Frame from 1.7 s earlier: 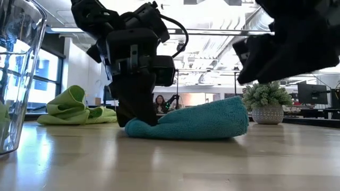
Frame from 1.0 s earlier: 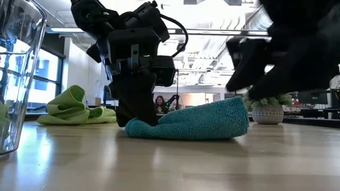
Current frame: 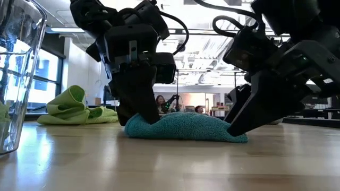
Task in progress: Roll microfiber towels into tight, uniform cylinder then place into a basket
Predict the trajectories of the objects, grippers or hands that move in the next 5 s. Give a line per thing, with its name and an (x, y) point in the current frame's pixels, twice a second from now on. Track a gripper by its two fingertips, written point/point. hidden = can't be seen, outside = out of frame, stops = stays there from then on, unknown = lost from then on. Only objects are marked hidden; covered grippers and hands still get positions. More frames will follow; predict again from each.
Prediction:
teal microfiber towel: (185, 127) (187, 126) (189, 124) (190, 124) (193, 126) (197, 124) (202, 120) (203, 119) (199, 121) (196, 122) (194, 123)
left gripper: (155, 124)/(123, 126) (153, 107)/(137, 106) (151, 90)/(152, 87) (150, 106)/(159, 103) (149, 130)/(160, 123) (158, 131)/(149, 127) (169, 127)/(136, 128) (169, 121)/(132, 126) (155, 113)/(141, 120) (152, 115)/(152, 117) (158, 122)/(164, 115)
right gripper: (230, 135)/(224, 124) (231, 133)/(241, 128) (232, 131)/(257, 132) (229, 128)/(261, 133) (227, 126)/(261, 133) (235, 118)/(252, 118) (246, 108)/(241, 100) (246, 108)/(233, 96) (232, 125)/(231, 111) (225, 129)/(239, 121) (222, 125)/(256, 126)

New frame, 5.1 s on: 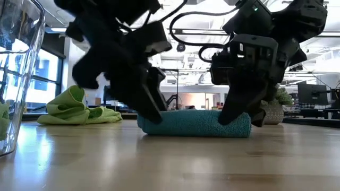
teal microfiber towel: (194, 124) (200, 121) (201, 121) (201, 121) (201, 121) (201, 121) (201, 121) (200, 120) (200, 120) (199, 122) (197, 122)
left gripper: (159, 124)/(166, 115) (172, 127)/(150, 118) (177, 126)/(144, 121) (180, 124)/(140, 123) (181, 123)/(138, 124) (181, 123)/(138, 124) (184, 109)/(147, 109) (187, 92)/(159, 90) (190, 75)/(170, 72) (197, 114)/(172, 109) (197, 130)/(173, 124)
right gripper: (222, 124)/(259, 127) (242, 114)/(241, 109) (242, 115)/(234, 106) (237, 119)/(229, 108) (236, 115)/(226, 105) (236, 107)/(225, 98) (233, 113)/(227, 103) (230, 122)/(230, 110) (227, 131)/(233, 118) (226, 130)/(232, 118) (244, 122)/(244, 116)

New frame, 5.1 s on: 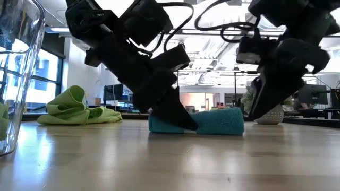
teal microfiber towel: (197, 121) (192, 111) (166, 34) (95, 4) (22, 21) (3, 56) (2, 85) hidden hidden hidden hidden
left gripper: (196, 130)/(173, 124) (193, 115)/(170, 110) (163, 32)/(144, 31) outside outside outside outside outside outside (97, 68)/(99, 65) (82, 83)/(84, 81)
right gripper: (252, 119)/(249, 115) (264, 85)/(258, 86) (263, 86)/(260, 84) (264, 91)/(261, 88) (268, 97)/(265, 94) (270, 102)/(268, 99) (271, 103)/(268, 101) (272, 104)/(269, 101) stops

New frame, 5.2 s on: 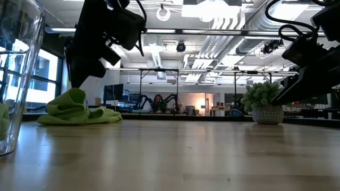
green microfiber towel: (76, 111) (76, 112) (76, 112) (105, 103) (133, 94) (164, 89) (196, 87) (235, 86) (220, 104) (202, 119) (203, 123)
left gripper: (74, 91)/(77, 89) (72, 97)/(75, 94) (66, 101)/(70, 99) (103, 68)/(107, 66) (139, 35)/(144, 34) (170, 21)/(174, 20) (196, 20)/(200, 18) (201, 9)/(204, 7) (184, 47)/(188, 44) (174, 74)/(177, 72) (170, 67)/(173, 64)
right gripper: (274, 105)/(271, 102) (274, 105)/(271, 102) (274, 105)/(271, 102) (274, 105)/(271, 103) (274, 105)/(271, 103) (274, 106)/(271, 103) (274, 106)/(271, 103) (274, 106)/(271, 103) (274, 106)/(271, 103) (266, 98)/(266, 93) (246, 93)/(249, 85)

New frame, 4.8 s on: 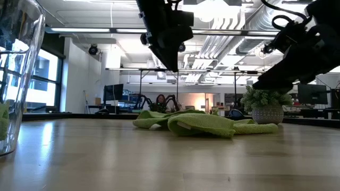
green microfiber towel: (203, 123) (203, 123) (203, 123) (209, 118) (219, 110) (229, 101) (266, 97) (286, 91) (299, 91) (298, 93) (297, 95)
left gripper: (175, 73)/(177, 70) (163, 58)/(167, 55) (150, 43)/(156, 40) (154, 48)/(159, 45) (168, 65)/(173, 62) (182, 82)/(186, 80) (186, 93)/(190, 91) (223, 90)/(227, 86) (287, 25)/(279, 32) (258, 33)/(256, 33) (229, 41)/(232, 34)
right gripper: (253, 88)/(258, 79) (236, 101)/(236, 94) (218, 115)/(214, 110) (215, 100)/(209, 96) (221, 66)/(216, 62) (226, 32)/(223, 29) (256, 8)/(253, 6) outside outside outside (287, 11)/(284, 8)

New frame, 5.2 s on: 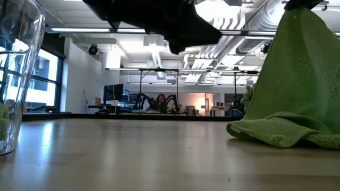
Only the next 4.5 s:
green microfiber towel: (296, 95) (288, 92) (284, 88) (283, 75) (289, 72) (300, 81) (293, 73) (290, 69) (251, 65) (212, 62)
left gripper: (217, 44)/(222, 34) (254, 17)/(251, 22) (269, 12)/(261, 20) (251, 49)/(245, 53) (247, 57)/(243, 59) (263, 21)/(260, 24) (257, 45)/(254, 47) (227, 88)/(224, 90) (195, 63)/(192, 66) (163, 39)/(159, 41)

